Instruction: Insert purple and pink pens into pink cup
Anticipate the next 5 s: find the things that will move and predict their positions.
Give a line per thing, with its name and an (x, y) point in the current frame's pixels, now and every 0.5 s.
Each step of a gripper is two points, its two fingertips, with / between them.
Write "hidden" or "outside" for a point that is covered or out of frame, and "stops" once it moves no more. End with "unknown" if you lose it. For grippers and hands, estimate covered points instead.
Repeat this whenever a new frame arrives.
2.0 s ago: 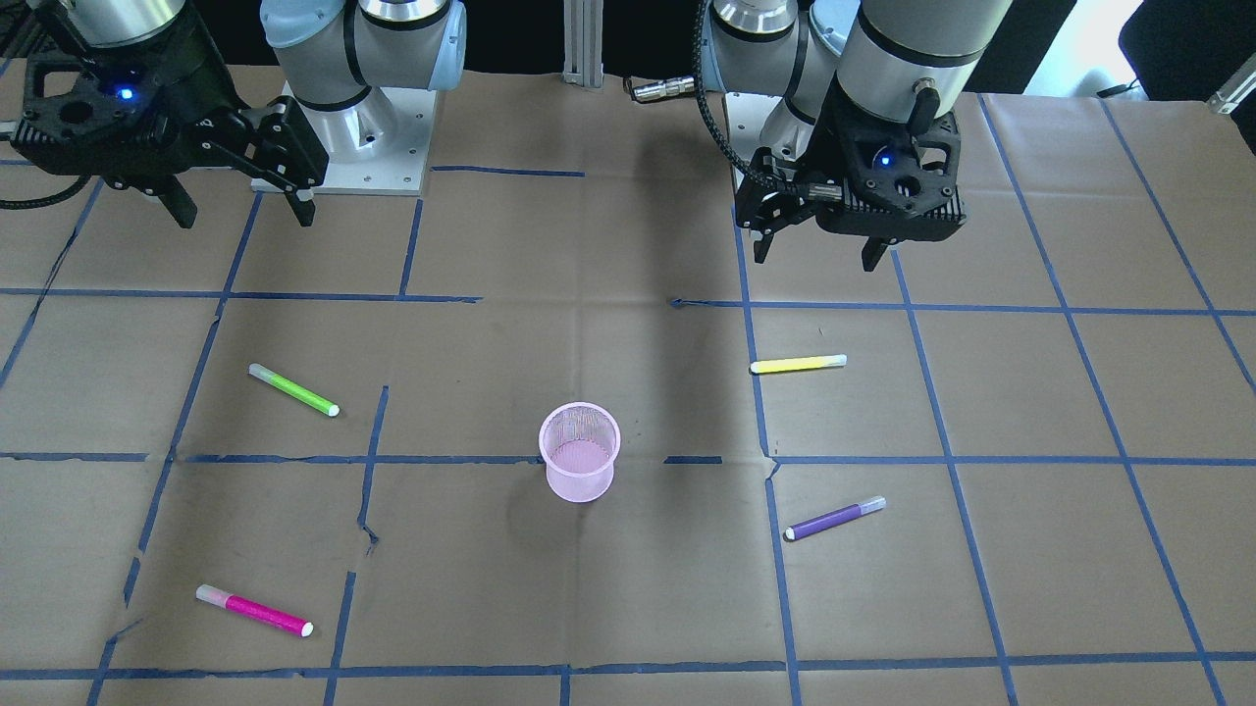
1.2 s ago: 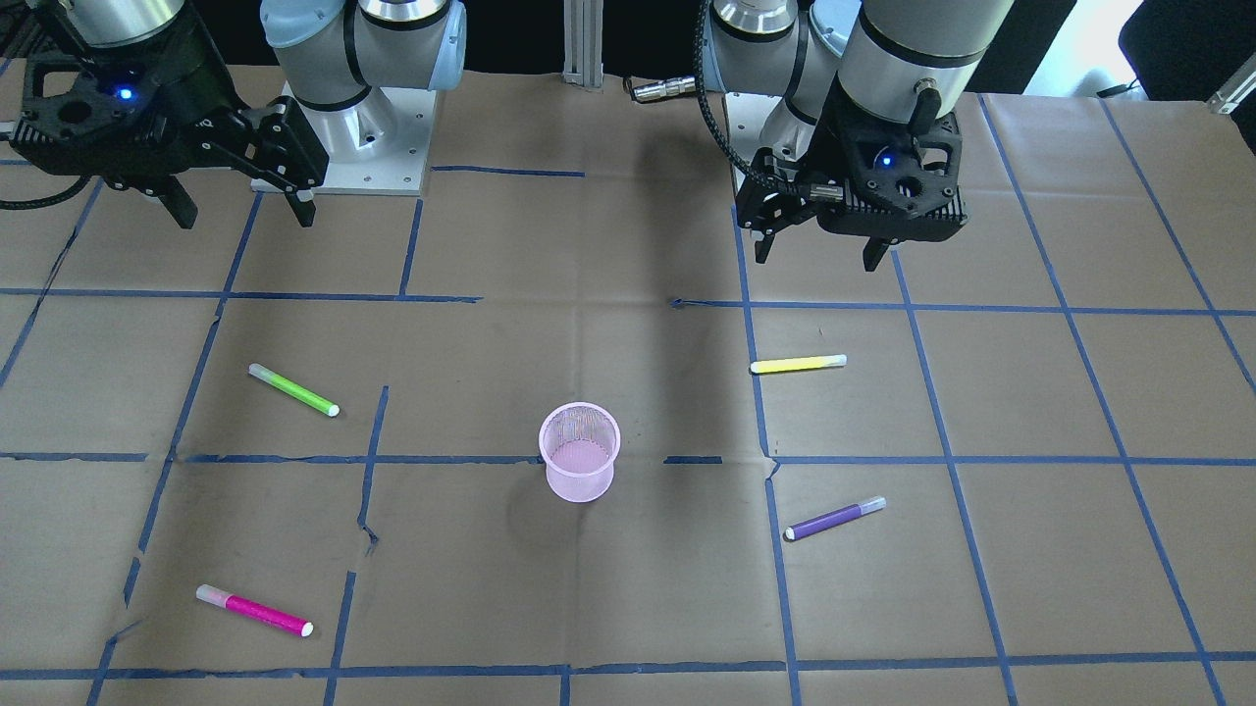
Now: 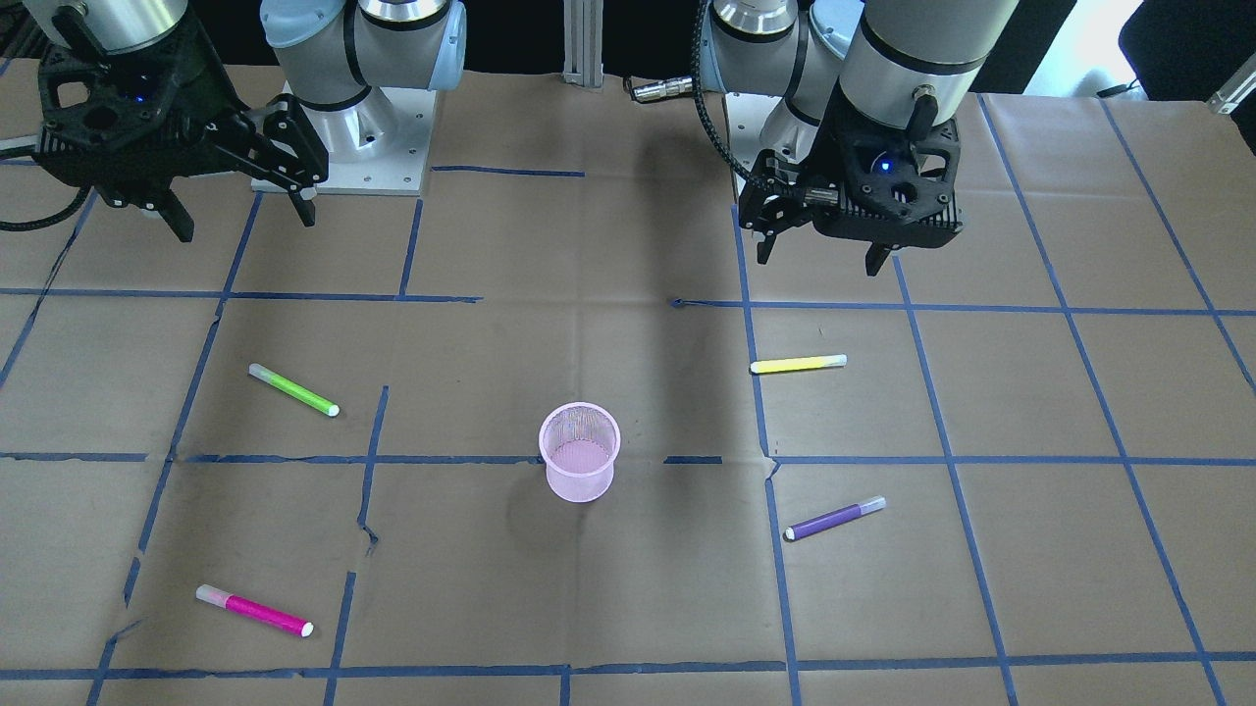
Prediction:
robot's left gripper: (863, 272)/(765, 257) (880, 292)/(790, 250) (918, 305)/(848, 250) (895, 354)/(836, 298) (890, 419)/(840, 357) (851, 515)/(810, 446) (830, 553)/(796, 486) (824, 556)/(793, 492) (821, 555)/(793, 497) (817, 548)/(799, 507) (812, 534)/(806, 521)
robot's right gripper: (310, 224)/(199, 242) (288, 243)/(189, 300) (172, 321)/(97, 411) (109, 436)/(46, 542) (172, 477)/(123, 576) (229, 522)/(187, 611) (272, 564)/(236, 649) (275, 568)/(237, 651) stops

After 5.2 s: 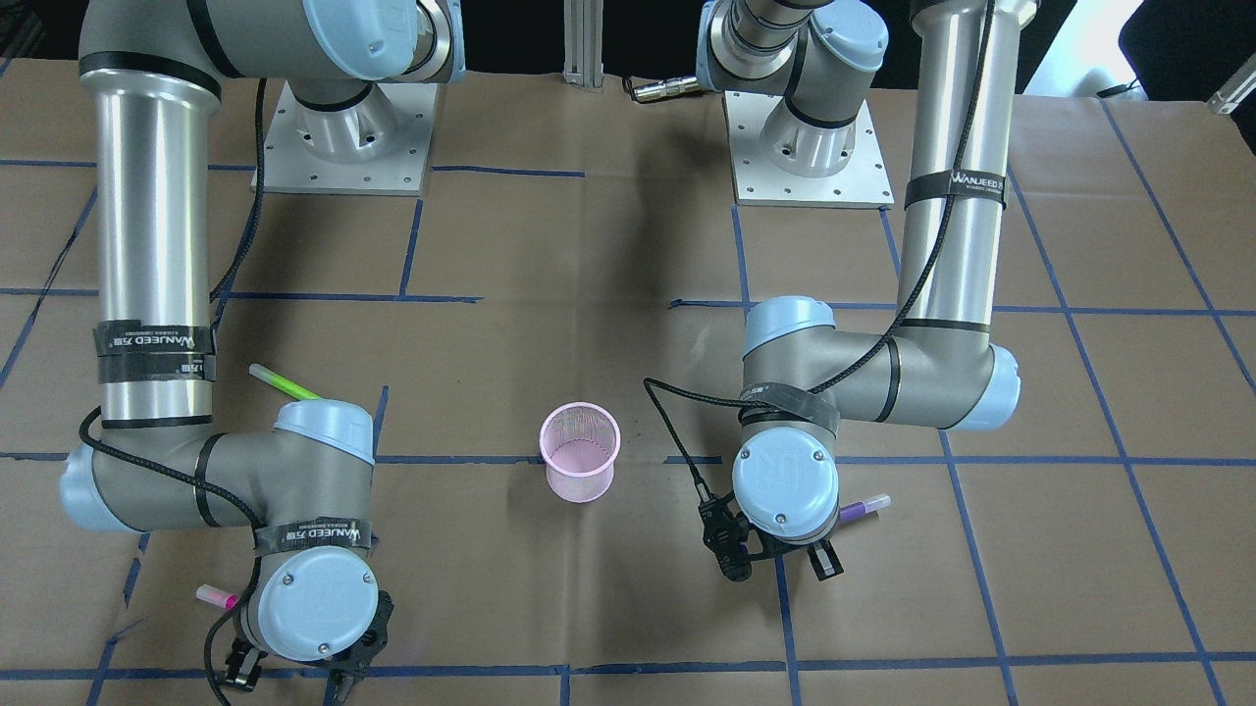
purple pen: (840, 516) (781, 487) (721, 457) (662, 432) (605, 438) (555, 444) (566, 451) (577, 457) stops
pink pen: (253, 610) (253, 610) (253, 610) (252, 610) (246, 613) (240, 606) (246, 509) (253, 413) (277, 349) (316, 340) (397, 350)
robot's left gripper: (813, 531)/(807, 518) (804, 528)/(798, 514) (743, 493)/(737, 479) (635, 439)/(631, 424) (545, 430)/(543, 415) (521, 445)/(520, 431) (523, 452)/(521, 429) (543, 453)/(532, 378) (629, 383)/(602, 301) (728, 298)/(665, 230) (813, 251)/(718, 225)
robot's right gripper: (281, 572)/(241, 649) (282, 574)/(243, 648) (273, 586)/(247, 635) (268, 595)/(252, 625) (262, 603)/(254, 617) (239, 602)/(230, 618) (228, 565)/(219, 583) (259, 412)/(251, 429) (311, 301)/(304, 314) (327, 312)/(321, 325) (388, 351)/(380, 365)

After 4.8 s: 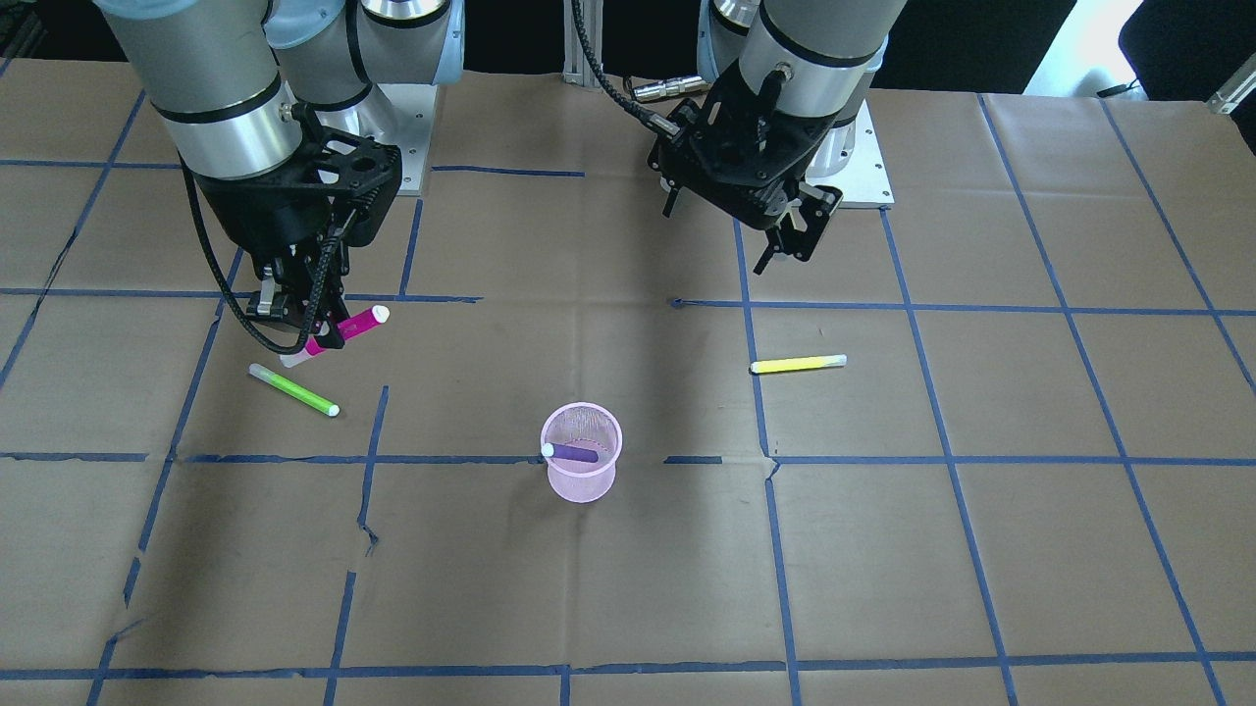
pink pen: (336, 335) (461, 366) (586, 397) (618, 413) (609, 422) (589, 447) stops
robot's left gripper: (761, 267)/(678, 217) (864, 241)/(764, 229) (905, 223)/(808, 216) stops
robot's right gripper: (348, 332)/(341, 346) (452, 368)/(444, 382) (618, 406)/(610, 419) (623, 393)/(616, 404) (621, 409)/(614, 421) (623, 405)/(598, 446) (593, 387)/(536, 445) (476, 331)/(387, 371) (406, 230)/(313, 241) (347, 227)/(250, 226) (316, 228)/(217, 219)

